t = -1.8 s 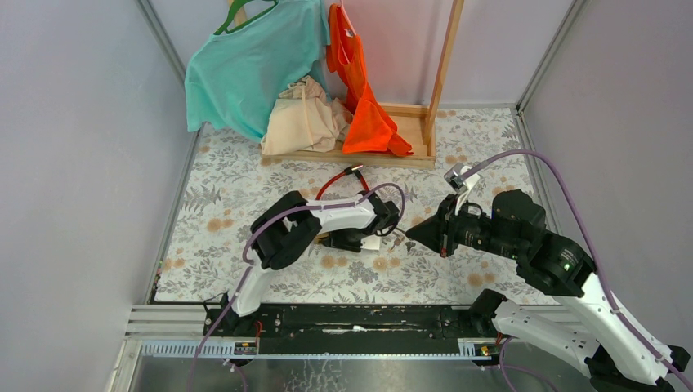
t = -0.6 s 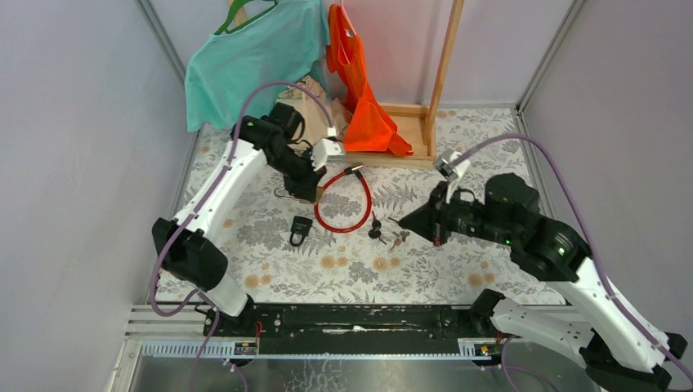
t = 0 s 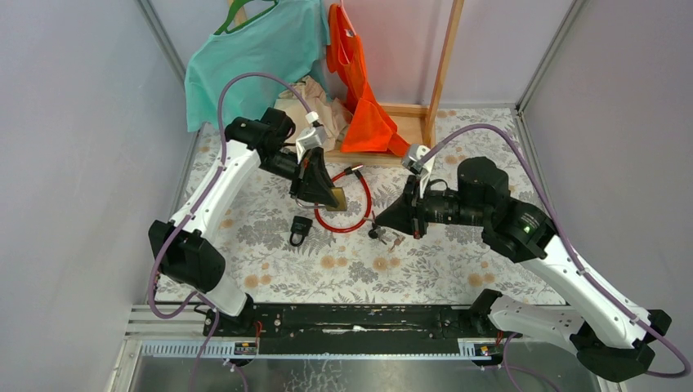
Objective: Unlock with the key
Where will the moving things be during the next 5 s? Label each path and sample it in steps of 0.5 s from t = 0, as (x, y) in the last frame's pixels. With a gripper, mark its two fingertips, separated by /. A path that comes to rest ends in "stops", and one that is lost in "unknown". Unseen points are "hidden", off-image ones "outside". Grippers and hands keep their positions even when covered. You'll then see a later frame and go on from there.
brass padlock: (327, 200) (331, 214) (328, 221) (328, 221) (328, 221) (328, 221) (328, 221) (327, 221) (327, 219) stops
small padlock key: (371, 221) (362, 226) (358, 227) (356, 224) (355, 223) (355, 223) (355, 223) (352, 222) (349, 221) stops
robot's left gripper: (340, 200)/(339, 202) (346, 216)/(345, 219) (344, 224)/(342, 227) (344, 224)/(342, 227) (344, 223)/(342, 227) (344, 223)/(342, 226) (344, 223)/(342, 226) (343, 223)/(342, 226) (343, 223)/(341, 226) (342, 218)/(341, 221) (347, 216)/(345, 219)
robot's right gripper: (376, 218)/(376, 218) (367, 225)/(367, 225) (363, 225)/(363, 225) (361, 222)/(361, 222) (360, 221)/(360, 221) (360, 222)/(360, 222) (359, 220)/(359, 220) (356, 220)/(356, 220) (350, 220)/(350, 220) (345, 215)/(346, 214) (356, 223)/(360, 209)

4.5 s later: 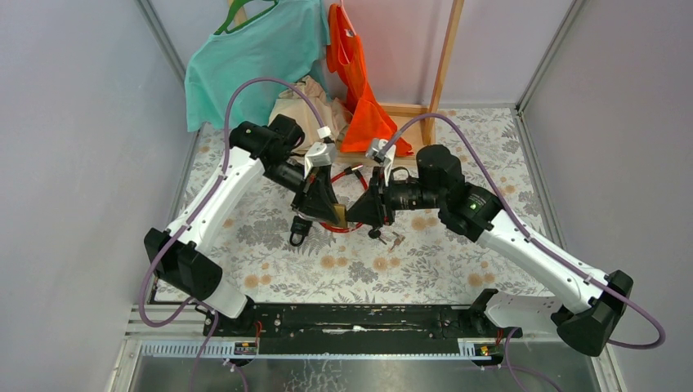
robot's left gripper: (343, 218)/(341, 221) (347, 216)/(345, 219) (347, 216)/(346, 219) (346, 215)/(345, 218) (341, 216)/(340, 219) (340, 210)/(340, 214) (344, 221)/(343, 223) (344, 224)/(344, 226) (345, 225)/(344, 226) (344, 222)/(344, 227) (331, 205)/(330, 223)
robot's right gripper: (345, 217)/(347, 213) (357, 221)/(360, 210) (358, 215)/(359, 212) (355, 214)/(355, 214) (350, 216)/(350, 216) (352, 210)/(352, 210) (355, 228)/(366, 193) (344, 245)/(348, 206) (339, 237)/(340, 204) (337, 230)/(338, 206) (342, 234)/(347, 211)

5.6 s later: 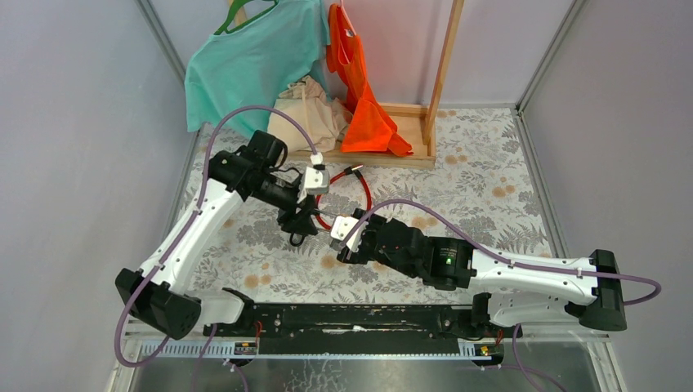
brass padlock: (330, 224) (335, 229) (355, 206) hidden hidden hidden hidden hidden (417, 201) stops
robot's left gripper: (321, 216)/(319, 233) (320, 220)/(320, 222) (319, 194)/(321, 224) (300, 170)/(316, 196) (292, 165)/(312, 189) (293, 167)/(313, 191) (291, 166)/(312, 189) (284, 170)/(305, 190) (288, 183)/(307, 203) stops
robot's right gripper: (341, 240)/(350, 216) (340, 245)/(350, 223) (357, 219)/(372, 207) (407, 211)/(426, 206) (413, 214)/(432, 208) (406, 209)/(425, 205) (397, 204)/(425, 200) (389, 230)/(410, 228) (393, 238)/(408, 237) (396, 235)/(401, 235) (399, 235)/(399, 235)

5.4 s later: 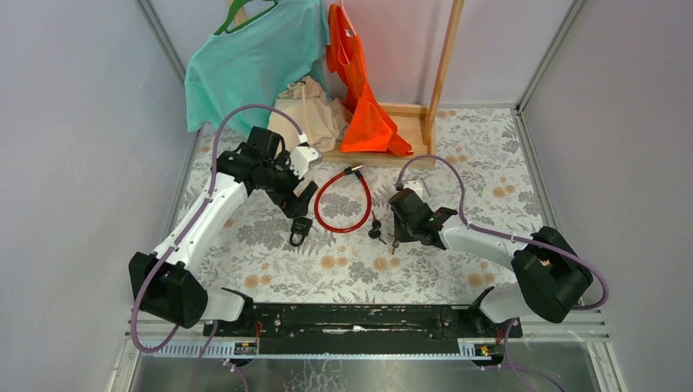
silver keys on a ring: (395, 244) (393, 243) (392, 241) (378, 238) (351, 237) (346, 238) (344, 237) hidden hidden (329, 212) (336, 216)
robot's left gripper: (290, 191)/(307, 212) (290, 191)/(307, 212) (293, 194)/(309, 215) (319, 208)/(327, 226) (339, 232)/(338, 245) (338, 241)/(335, 248) (335, 242)/(335, 242) (327, 236)/(327, 236) (326, 210)/(326, 210) (326, 208)/(326, 208) (334, 201)/(334, 201)
robot's right gripper: (396, 234)/(400, 234) (396, 240)/(400, 239) (396, 236)/(396, 236) (379, 228)/(379, 228) (350, 228)/(350, 228) (344, 229)/(344, 229) (344, 229)/(345, 228) (342, 231)/(355, 217) (342, 206)/(355, 204) (338, 205)/(342, 206) (340, 209)/(340, 209)

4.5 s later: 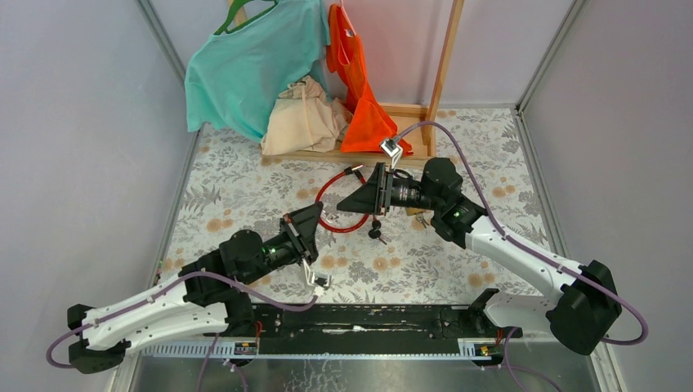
silver keys on a ring: (329, 212) (337, 217) (339, 215) (341, 213) (345, 215) (356, 218) (372, 219) (383, 213) stops
robot's left gripper: (327, 208)/(327, 208) (335, 201)/(335, 201) (339, 200)/(339, 200) (339, 198)/(339, 198) (339, 195)/(337, 197) (334, 157)/(335, 191) (304, 171)/(321, 193) (323, 182)/(340, 190) (329, 172)/(342, 178) (335, 177)/(339, 179) (335, 179)/(336, 180)
robot's right gripper: (338, 205)/(342, 206) (340, 209)/(340, 208) (341, 207)/(341, 206) (341, 208)/(341, 207) (342, 207)/(342, 207) (352, 214)/(352, 214) (375, 216)/(375, 216) (388, 215)/(388, 215) stops

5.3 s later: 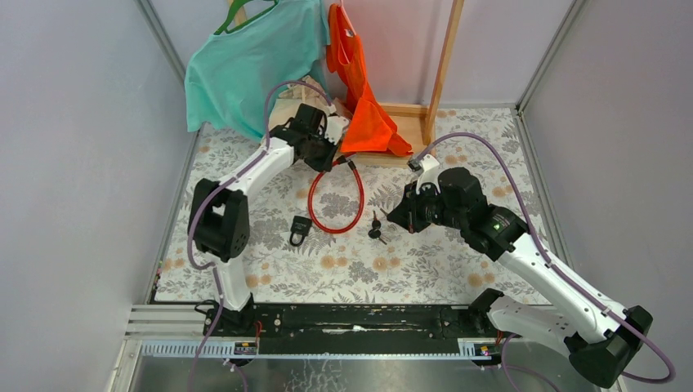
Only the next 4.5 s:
silver keys on a ring: (386, 214) (386, 214) (386, 215) (384, 217) (382, 219) (381, 220) (376, 216) (371, 226) (368, 244) (363, 244)
red cable lock: (336, 196) (316, 229) (314, 233) (314, 233) (314, 233) (315, 232) (306, 222) (302, 227) (307, 241) (308, 245)
robot's left gripper: (328, 167)/(329, 168) (307, 206)/(308, 207) (308, 204)/(316, 211) (306, 208)/(312, 213) (309, 199)/(316, 205) (313, 205)/(313, 205) (316, 178)/(316, 179) (310, 206)/(310, 207) (314, 222)/(314, 223) (316, 224)/(315, 225)
robot's right gripper: (389, 216)/(389, 216) (391, 216)/(391, 216) (390, 217)/(390, 217) (388, 218)/(388, 218) (385, 221)/(385, 221) (385, 221)/(385, 221) (378, 213)/(378, 213) (366, 228)/(366, 228) (375, 240)/(375, 240) (365, 241)/(365, 241)

